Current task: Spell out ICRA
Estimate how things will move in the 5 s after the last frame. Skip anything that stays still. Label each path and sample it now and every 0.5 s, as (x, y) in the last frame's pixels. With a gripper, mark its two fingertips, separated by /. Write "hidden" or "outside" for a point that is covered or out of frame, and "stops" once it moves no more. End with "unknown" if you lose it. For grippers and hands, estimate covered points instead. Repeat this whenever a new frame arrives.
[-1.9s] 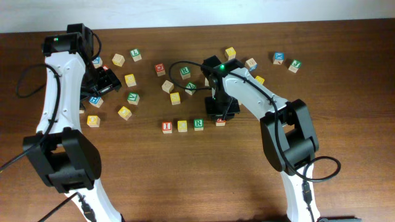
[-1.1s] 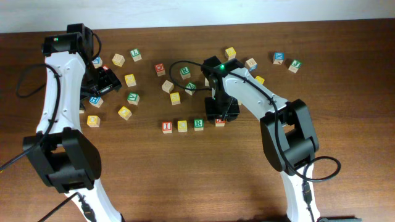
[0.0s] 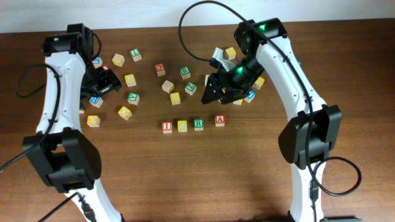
robot's left gripper: (86, 108)/(115, 93) (86, 108)/(115, 93) (86, 108)/(115, 93) (86, 108)/(115, 93) (86, 108)/(115, 93) (86, 108)/(115, 93) (86, 108)/(115, 93) (86, 108)/(115, 93) (86, 108)/(115, 93) (87, 106)/(115, 91) (113, 118)/(141, 106)
robot's right gripper: (204, 102)/(220, 103) (202, 102)/(219, 102) (225, 97)/(254, 98) (224, 100)/(242, 99) (223, 102)/(223, 102) (220, 100)/(232, 100) (222, 108)/(241, 107) (228, 106)/(256, 105) (248, 96)/(278, 101) (245, 96)/(276, 101) (245, 93)/(275, 99)

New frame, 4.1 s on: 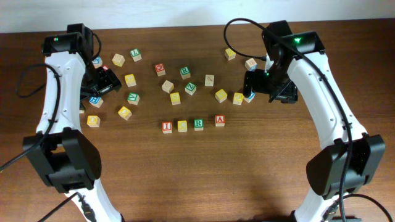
robot's left gripper: (86, 108)/(115, 93) (95, 104)/(121, 87) (119, 117)/(147, 108) (135, 113)/(165, 110) (147, 124)/(151, 123) (147, 127)/(147, 127) (148, 128)/(148, 128) (149, 124)/(149, 124) (145, 125)/(149, 124) (149, 131)/(149, 131) (161, 130)/(161, 130)
robot's right gripper: (246, 96)/(276, 101) (245, 96)/(276, 101) (244, 93)/(274, 99) (242, 100)/(272, 106) (242, 105)/(261, 107) (242, 107)/(242, 107) (239, 112)/(239, 112) (237, 113)/(237, 113) (236, 110)/(236, 110) (236, 115)/(236, 115) (234, 118)/(234, 118)

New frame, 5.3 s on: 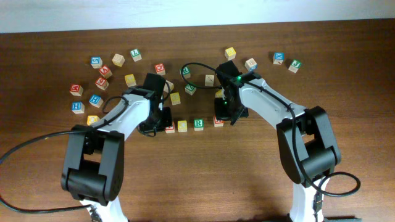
red letter I block: (170, 127) (177, 127) (179, 127) stops
yellow letter C block: (182, 126) (185, 126) (188, 126) stops
red letter A block: (218, 121) (215, 121) (213, 123) (210, 124) stops
robot's left gripper: (163, 129)/(163, 129) (170, 129)/(170, 129) (172, 128)/(172, 128) (176, 129)/(176, 129) (176, 129)/(176, 129) (176, 129)/(176, 129) (160, 122)/(165, 121) (144, 120)/(144, 120) (129, 125)/(129, 125) stops
robot's right gripper: (224, 118)/(224, 118) (221, 120)/(221, 120) (215, 123)/(215, 123) (216, 126)/(216, 126) (215, 128)/(216, 128) (216, 129)/(216, 129) (215, 129)/(215, 129) (209, 96)/(209, 96) (195, 115)/(195, 115) (194, 118)/(194, 118) (193, 119)/(193, 119)

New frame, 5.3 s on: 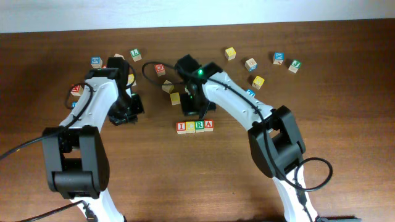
robot's left gripper: (135, 122)/(135, 122) (151, 120)/(151, 120) (152, 120)/(152, 120) (152, 120)/(152, 120) (152, 120)/(152, 120) (174, 129)/(174, 129) (174, 130)/(174, 130) (174, 129)/(174, 129) (160, 128)/(160, 128) (120, 119)/(146, 112) (114, 117)/(147, 109)
robot's right gripper: (193, 113)/(194, 113) (208, 111)/(208, 111) (199, 118)/(199, 118) (200, 119)/(200, 119) (208, 104)/(208, 104) (229, 124)/(229, 124) (213, 129)/(213, 129) (214, 130)/(214, 130) (225, 124)/(225, 124) (240, 120)/(274, 118) (247, 162)/(281, 154)

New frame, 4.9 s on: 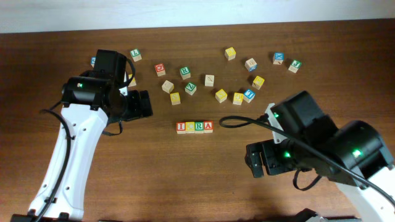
robot's left gripper: (114, 117)/(147, 109) (114, 117)/(147, 109) (114, 117)/(147, 109) (114, 117)/(147, 109) (114, 117)/(147, 109) (114, 117)/(147, 109) (114, 117)/(147, 109) (114, 117)/(147, 109) (112, 118)/(145, 111) (117, 144)/(148, 142) (104, 140)/(136, 137)
robot's right gripper: (248, 161)/(282, 153) (245, 162)/(279, 155) (278, 146)/(316, 137) (286, 155)/(323, 147) (269, 140)/(301, 129) (268, 136)/(299, 128) stops

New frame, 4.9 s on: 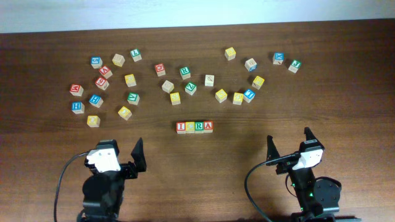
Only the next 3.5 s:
robot's left gripper: (105, 143)/(137, 140) (96, 138)/(131, 135) (97, 143)/(131, 138) stops

